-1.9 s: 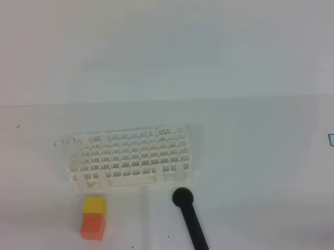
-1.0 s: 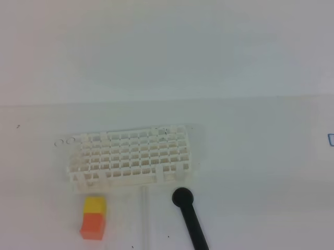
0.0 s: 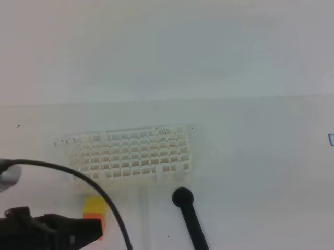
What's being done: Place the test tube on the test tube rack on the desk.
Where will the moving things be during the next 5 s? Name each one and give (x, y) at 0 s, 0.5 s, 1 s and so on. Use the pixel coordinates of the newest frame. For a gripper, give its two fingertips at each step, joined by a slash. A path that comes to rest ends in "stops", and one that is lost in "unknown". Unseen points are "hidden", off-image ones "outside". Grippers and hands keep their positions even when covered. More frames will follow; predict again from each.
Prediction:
left gripper: (98, 221)/(101, 233) (123, 236)/(127, 245) (147, 240)/(130, 249) (156, 245)/(114, 249) (152, 243)/(111, 242) (150, 243)/(109, 242) (148, 244)/(108, 243) (148, 244)/(107, 243) (150, 243)/(109, 243) (152, 241)/(110, 242) (152, 244)/(114, 244)

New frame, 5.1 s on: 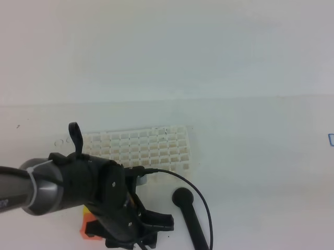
clear glass test tube: (146, 219) hidden hidden hidden hidden hidden (139, 106) (147, 113) (164, 118) (166, 119) (166, 120)
left gripper: (152, 245)/(115, 245) (156, 249)/(124, 249) (152, 249)/(129, 249) (146, 236)/(137, 237) (142, 203)/(142, 205) (139, 169)/(147, 173) (145, 154)/(158, 161) (153, 158)/(167, 169) (168, 159)/(182, 171) stops
right gripper: outside outside outside outside outside outside outside outside (191, 73)/(180, 113) (164, 56)/(151, 91) (144, 77)/(135, 106)

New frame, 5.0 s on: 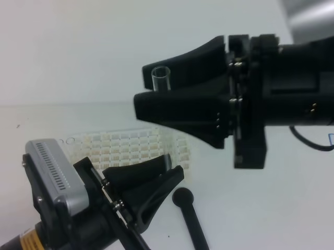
clear glass test tube: (166, 120) (168, 122) (167, 119) (166, 118) (172, 106) (172, 105) (171, 106) (170, 110) (173, 103) (195, 83) (202, 74)
left gripper: (168, 158)/(181, 170) (167, 161)/(180, 172) (160, 159)/(175, 171) (121, 165)/(142, 181) (42, 199)/(56, 212) (25, 229)/(35, 241) (28, 236)/(38, 247) (32, 247)/(42, 249) outside outside outside
right gripper: (144, 77)/(135, 106) (139, 74)/(132, 94) (139, 69)/(134, 83) (140, 68)/(134, 82) (148, 54)/(142, 67) (148, 54)/(141, 67) (147, 56)/(140, 69) (145, 59)/(138, 73) (149, 52)/(142, 66) (179, 35)/(170, 45) (195, 32)/(184, 40)

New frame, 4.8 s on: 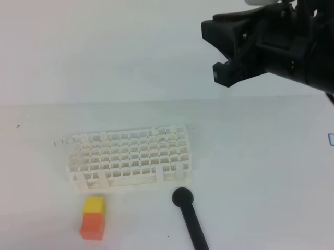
clear glass test tube: (222, 65) (172, 87) (123, 110) (83, 129) (79, 133) (76, 138) (75, 142) (78, 145) hidden hidden hidden
right gripper: (214, 22)/(203, 29) (167, 48)/(156, 55) (119, 74)/(108, 81) (81, 96)/(70, 103) (76, 102)/(66, 108) (71, 107)/(62, 114) (71, 112)/(61, 119) (77, 118)/(67, 125) (84, 128)/(74, 133) (87, 129)/(76, 134) (86, 124)/(75, 131)

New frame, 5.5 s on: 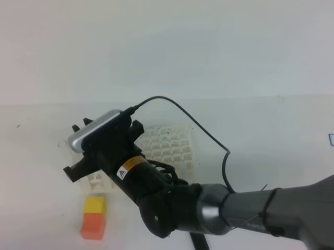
right gripper: (86, 120)/(75, 127) (103, 111)/(90, 120) (107, 122)/(94, 131) (117, 130)/(105, 139) (208, 98)/(206, 108) (300, 66)/(307, 77) outside outside outside outside outside

